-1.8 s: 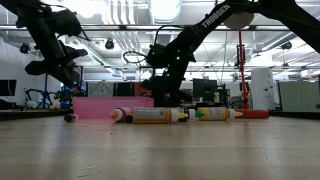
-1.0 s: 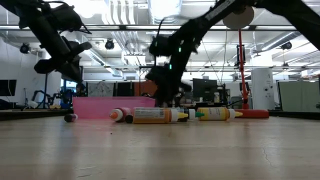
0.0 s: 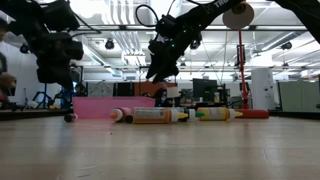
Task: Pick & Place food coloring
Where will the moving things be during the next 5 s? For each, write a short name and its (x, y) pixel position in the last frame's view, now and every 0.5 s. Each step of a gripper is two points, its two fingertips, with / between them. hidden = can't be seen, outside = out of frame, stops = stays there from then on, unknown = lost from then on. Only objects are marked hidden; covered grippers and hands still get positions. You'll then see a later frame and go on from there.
robot's left gripper: (71, 88)/(71, 88) (73, 83)/(73, 83) (64, 100)/(73, 96) (66, 116)/(80, 114) (66, 122)/(72, 122) (106, 71)/(109, 70) (113, 61)/(119, 60) (103, 78)/(105, 76) (102, 82)/(105, 81) stops
robot's right gripper: (147, 78)/(152, 82) (153, 80)/(156, 85) (154, 78)/(158, 82) (158, 80)/(161, 83) (158, 80)/(161, 83) (159, 82)/(162, 85) (162, 84)/(165, 87) (177, 79)/(176, 83) (241, 92)/(236, 96) (237, 113)/(231, 112) (232, 121)/(228, 120)

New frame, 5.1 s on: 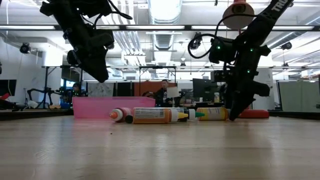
yellow food coloring bottle: (217, 114) (233, 104) (283, 84) hidden hidden hidden hidden (319, 95) stops
robot's left gripper: (103, 81)/(107, 80) (104, 81)/(107, 79) (110, 77)/(113, 76) (109, 80)/(112, 80) (111, 80)/(114, 80) stops
robot's right gripper: (230, 120)/(226, 119) (250, 102)/(248, 103) (301, 69)/(304, 72) outside outside outside outside (291, 88)/(302, 92) (311, 52)/(292, 61) outside/(311, 69) outside

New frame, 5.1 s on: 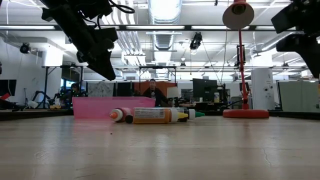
yellow food coloring bottle: (319, 95) (319, 95) (319, 95) (319, 95) (319, 95) (261, 81) (189, 70) (151, 76) (152, 83) (161, 90) (170, 98)
pink plastic bin: (114, 107) (114, 107) (114, 107) (114, 107) (114, 107) (114, 107) (114, 107) (114, 107) (120, 107) (128, 107) (136, 107)
robot's left gripper: (112, 79)/(115, 79) (112, 79)/(114, 79) (112, 79)/(114, 79) (112, 79)/(114, 79) (112, 79)/(114, 79) (105, 77)/(108, 77) (87, 61)/(91, 58) (76, 65)/(81, 61) (75, 69)/(80, 65) stops
robot's right gripper: outside outside outside outside outside (271, 64)/(270, 66) (187, 56)/(189, 56) (149, 63)/(151, 63) (147, 81)/(150, 81) (161, 88)/(163, 87) (170, 88)/(172, 87)

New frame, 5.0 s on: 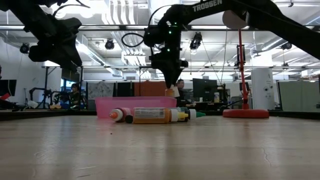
green food coloring bottle: (181, 114) (181, 114) (181, 114) (181, 114) (181, 114) (181, 114) (181, 114) (181, 114) (180, 114) (190, 110) (240, 91)
robot's left gripper: (76, 70)/(81, 66) (76, 70)/(81, 66) (76, 70)/(81, 66) (84, 64)/(89, 60) (85, 63)/(90, 59) (87, 68)/(92, 62) (87, 71)/(92, 65) stops
robot's right gripper: (170, 88)/(172, 87) (167, 92)/(170, 92) (166, 83)/(170, 83) (166, 51)/(170, 54) (193, 48)/(198, 51) (216, 62)/(215, 65) (206, 105)/(204, 104) (197, 114)/(195, 112) (196, 120)/(193, 119) (193, 120)/(192, 119) (238, 86)/(236, 88)

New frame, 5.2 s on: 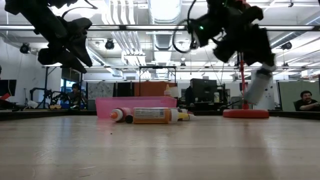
green food coloring bottle: (259, 84) (299, 90) hidden hidden hidden (291, 116) (291, 116) (291, 116) (292, 116) (287, 116) (276, 116)
robot's left gripper: (86, 71)/(91, 67) (87, 71)/(91, 67) (87, 70)/(92, 67) (87, 70)/(92, 67) (87, 70)/(92, 67) (87, 70)/(92, 67) (87, 70)/(92, 67) (87, 71)/(92, 67) (84, 76)/(89, 73) stops
robot's right gripper: (275, 65)/(275, 69) outside outside outside (298, 75)/(299, 80) (281, 76)/(282, 79) (266, 106)/(272, 107) (267, 114)/(274, 116) (267, 113)/(274, 115) (271, 113)/(273, 114) (257, 107)/(259, 108)

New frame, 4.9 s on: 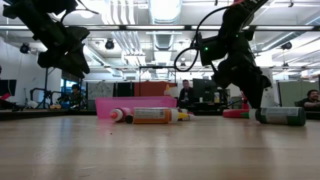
green food coloring bottle: (277, 116) (275, 116) (275, 116) (276, 116) (261, 110) (225, 97) (208, 93) (206, 97) (204, 101) (203, 102) (200, 102)
robot's right gripper: (256, 107)/(257, 108) (253, 104)/(257, 107) (246, 108)/(254, 112) (251, 119)/(257, 121) (251, 115)/(254, 116) (197, 74)/(198, 75) (192, 87)/(196, 88) (203, 87)/(208, 87) (199, 92)/(206, 92) (194, 94)/(202, 93) (207, 91)/(216, 90)

